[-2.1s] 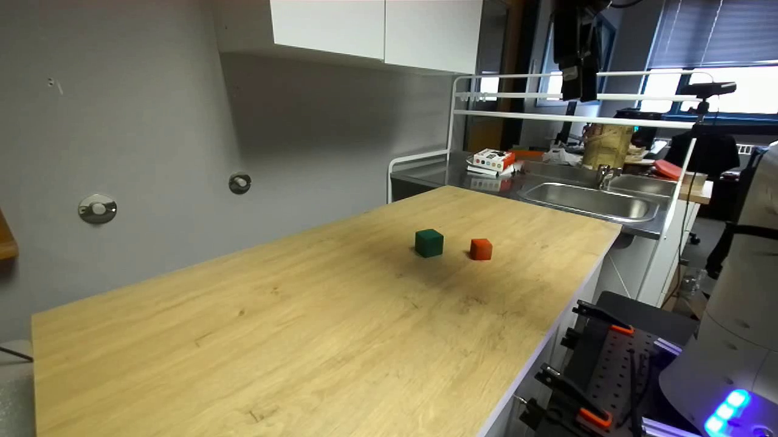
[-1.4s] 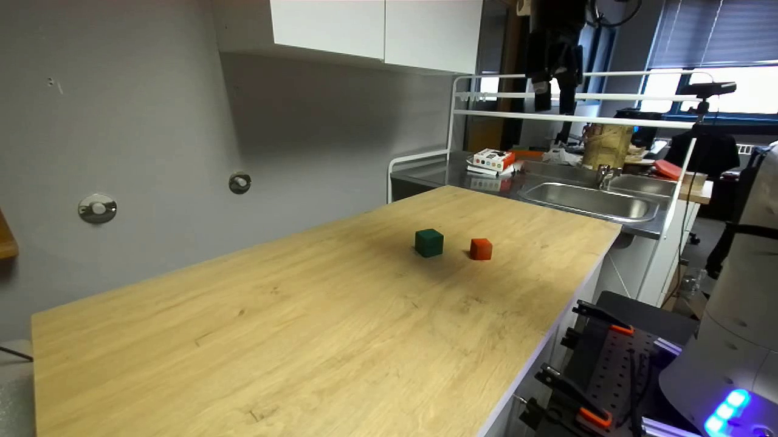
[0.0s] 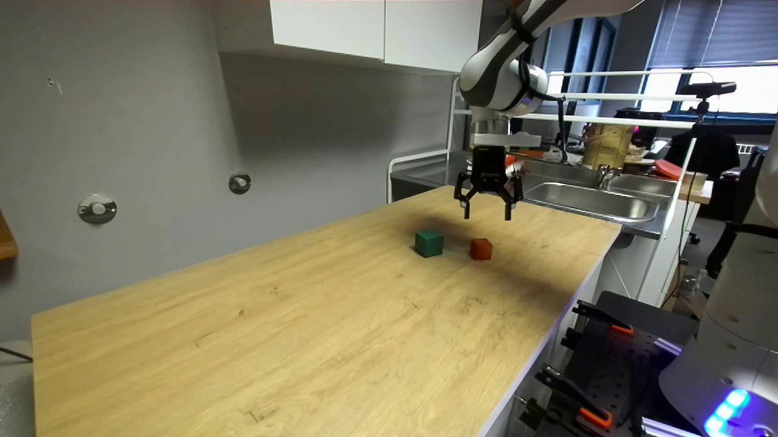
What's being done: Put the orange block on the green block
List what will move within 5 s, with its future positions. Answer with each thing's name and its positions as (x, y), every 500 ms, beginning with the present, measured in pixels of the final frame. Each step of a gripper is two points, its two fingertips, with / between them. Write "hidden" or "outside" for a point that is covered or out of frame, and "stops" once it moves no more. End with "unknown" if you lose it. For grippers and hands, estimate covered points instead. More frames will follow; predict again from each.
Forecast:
orange block: (481, 249) (480, 249) (473, 249) stops
gripper: (507, 220)/(469, 218) (495, 238)/(459, 237) (480, 247)/(454, 246) (464, 234)/(460, 234) (459, 227)/(446, 226) (467, 229)/(434, 225) (508, 213)/(471, 214) (505, 223)/(467, 224) (497, 237)/(460, 241) (482, 235)/(449, 239) (473, 244)/(457, 246)

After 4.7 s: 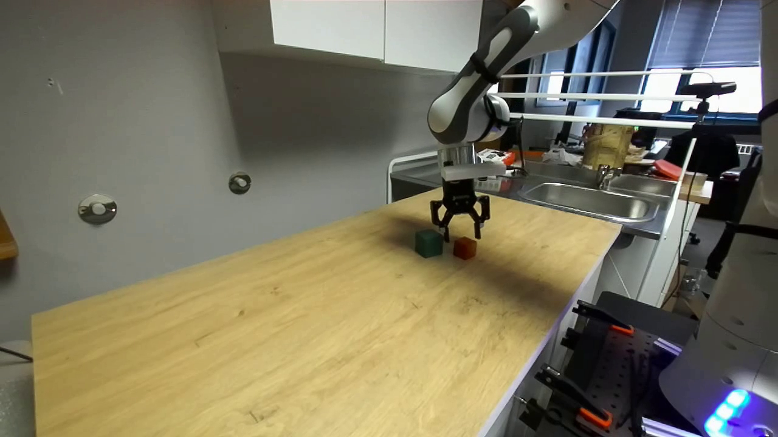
orange block: (464, 248) (470, 250) (473, 252) (473, 252) (472, 252) (471, 252) (468, 249) (457, 218) (442, 212) (431, 223) (425, 217)
gripper: (477, 237)/(448, 240) (472, 246)/(463, 247) (471, 243)/(466, 244) (477, 237)/(450, 236) (488, 248)/(451, 246) (484, 255)/(456, 254) (477, 255)/(460, 254) (465, 224)/(448, 222) (451, 219)/(434, 217) (440, 232)/(423, 230) (434, 223)/(417, 222)

